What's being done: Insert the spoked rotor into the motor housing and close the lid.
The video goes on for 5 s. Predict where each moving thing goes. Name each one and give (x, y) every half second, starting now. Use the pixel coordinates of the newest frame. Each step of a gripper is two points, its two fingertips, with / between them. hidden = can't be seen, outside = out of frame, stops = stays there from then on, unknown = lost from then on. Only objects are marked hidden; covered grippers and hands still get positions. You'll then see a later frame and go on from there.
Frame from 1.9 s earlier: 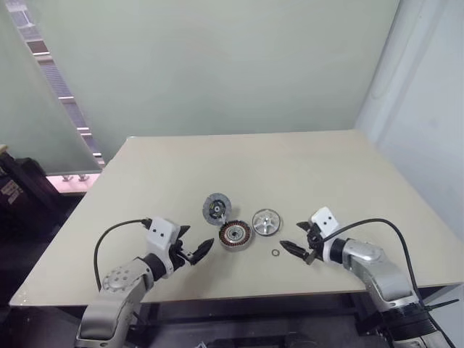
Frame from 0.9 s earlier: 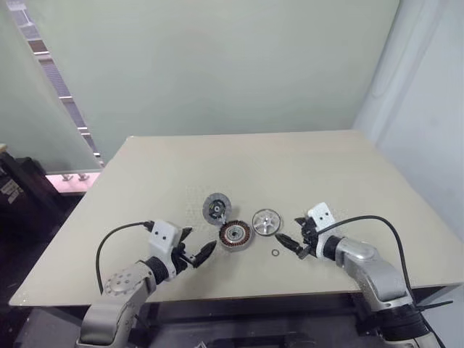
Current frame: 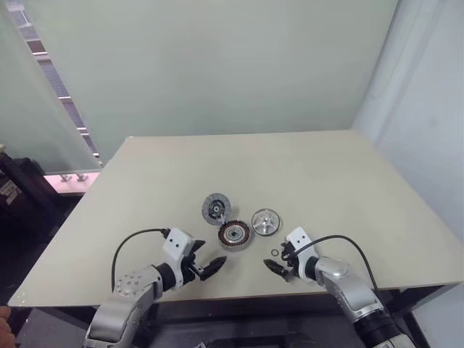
small black ring washer: (276, 252) (276, 252) (257, 236) (239, 219) (229, 228) (230, 231) (232, 233) (229, 228) (230, 231) (232, 234) (233, 234)
left gripper: (206, 241)/(226, 257) (206, 241)/(226, 257) (199, 240)/(220, 254) (191, 238)/(214, 251) (188, 240)/(211, 251) (187, 240)/(211, 251) (186, 239)/(210, 251) (188, 237)/(211, 249) (189, 234)/(212, 247) (189, 234)/(212, 246) (193, 233)/(215, 246)
right gripper: (281, 244)/(263, 260) (276, 249)/(273, 253) (259, 233)/(256, 237) (241, 217)/(239, 221) (230, 226)/(228, 231) (231, 228)/(229, 233) (233, 230)/(231, 234) (230, 225)/(228, 229) (230, 227)/(227, 231) (240, 205)/(227, 216) (274, 196)/(257, 203)

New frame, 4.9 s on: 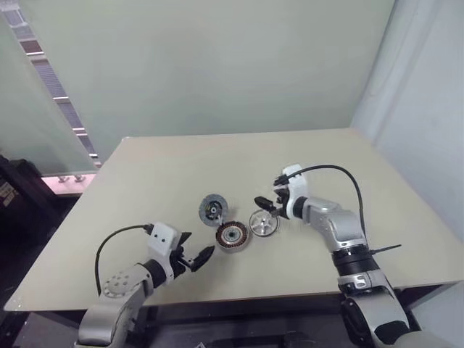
silver spoked rotor: (266, 222) (263, 223) (263, 220) (262, 217) (256, 205) (246, 212) (239, 224) (232, 229) (230, 231) (229, 229) (235, 242)
right gripper: (274, 190)/(254, 199) (274, 220)/(268, 216) (267, 222)/(263, 218) (262, 221)/(259, 220) (259, 211)/(255, 210) (250, 220)/(246, 216) (242, 232)/(239, 228) (237, 235)/(233, 232) (233, 236)/(229, 234) (226, 233)/(222, 230) (227, 232)/(223, 229)

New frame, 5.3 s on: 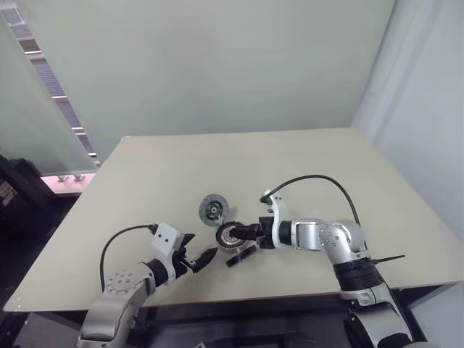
silver spoked rotor: (241, 256) (251, 272) (253, 275) (253, 276) (253, 275) (253, 275) (255, 273) (249, 242) (243, 240) (241, 241) (238, 238)
left gripper: (195, 234)/(218, 247) (196, 236)/(217, 251) (196, 239)/(217, 256) (202, 241)/(220, 261) (203, 241)/(221, 259) (199, 242)/(220, 256) (199, 241)/(219, 255) (203, 241)/(224, 251) (214, 238)/(233, 240) (224, 235)/(235, 235) (226, 231)/(231, 230)
right gripper: (233, 234)/(229, 231) (241, 238)/(237, 236) (250, 237)/(245, 237) (270, 241)/(260, 248) (274, 255)/(264, 262) (263, 270)/(257, 273) (268, 264)/(265, 268) (263, 238)/(260, 241) (259, 235)/(256, 239) (256, 236)/(256, 241) (253, 233)/(255, 239)

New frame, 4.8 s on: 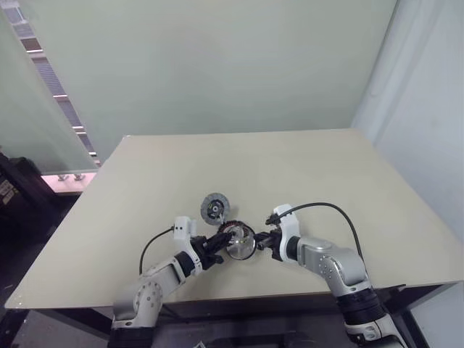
silver spoked rotor: (240, 241) (236, 233) (224, 219) (225, 215) (227, 218) (228, 221) (231, 225) (236, 231) stops
left gripper: (228, 234)/(233, 233) (223, 225)/(228, 225) (211, 212)/(215, 212) (220, 202)/(223, 205) (221, 206)/(224, 209) (222, 210)/(225, 213) (225, 215)/(228, 218) (232, 220)/(235, 224) stops
right gripper: (254, 236)/(256, 243) (251, 228)/(254, 233) (264, 223)/(253, 225) (268, 222)/(252, 224) (264, 219)/(250, 227) (261, 216)/(248, 231) (256, 213)/(244, 236) (249, 220)/(240, 239) (247, 222)/(239, 241) (251, 219)/(239, 243) (249, 219)/(238, 240)

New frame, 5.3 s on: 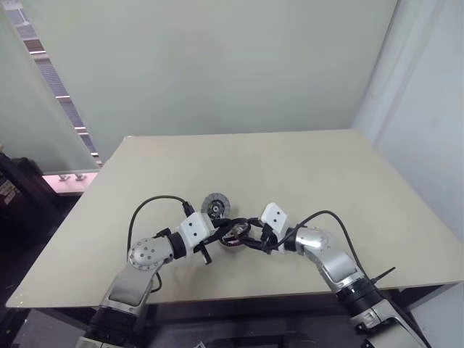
silver spoked rotor: (235, 231) (233, 231) (232, 228) (231, 222) (233, 226) (236, 234) (238, 238) (239, 238) (240, 236) (239, 221) (249, 204)
left gripper: (230, 220)/(233, 223) (229, 220)/(232, 224) (227, 219)/(230, 223) (226, 217)/(229, 221) (228, 220)/(231, 225) (230, 226)/(234, 230) (233, 228)/(236, 233) (232, 224)/(238, 233) (221, 214)/(236, 236) (203, 213)/(223, 230) (201, 219)/(218, 223)
right gripper: (246, 220)/(237, 239) (245, 221)/(236, 239) (248, 215)/(235, 236) (249, 206)/(235, 230) (251, 207)/(239, 232) (252, 211)/(242, 238) (251, 217)/(245, 237) (247, 225)/(245, 230) (248, 222)/(245, 226) (249, 207)/(247, 212) (260, 190)/(257, 194)

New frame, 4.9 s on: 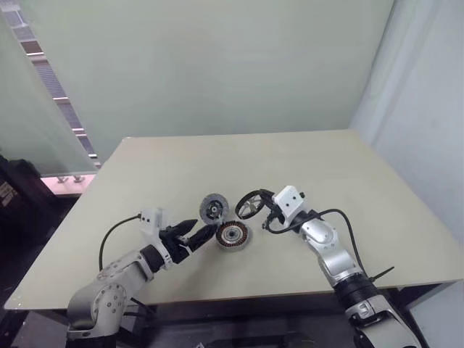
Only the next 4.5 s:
silver spoked rotor: (250, 204) (246, 203) (244, 206) (244, 212) (242, 214) (242, 213) (241, 212) (240, 212) (239, 212) (224, 216)
left gripper: (197, 220)/(218, 225) (218, 211)/(220, 217) (220, 198)/(232, 223) (219, 211)/(226, 220) (223, 216)/(244, 233) (230, 215)/(249, 233) (231, 219)/(242, 229) (229, 220)/(235, 225) (224, 218)/(230, 224) (217, 219)/(221, 223)
right gripper: (260, 190)/(258, 194) (257, 188)/(254, 192) (254, 189)/(252, 194) (253, 196)/(252, 200) (251, 199)/(249, 203) (251, 196)/(249, 201) (251, 196)/(249, 201) (254, 196)/(247, 207) (260, 195)/(245, 216) (265, 201)/(249, 224)

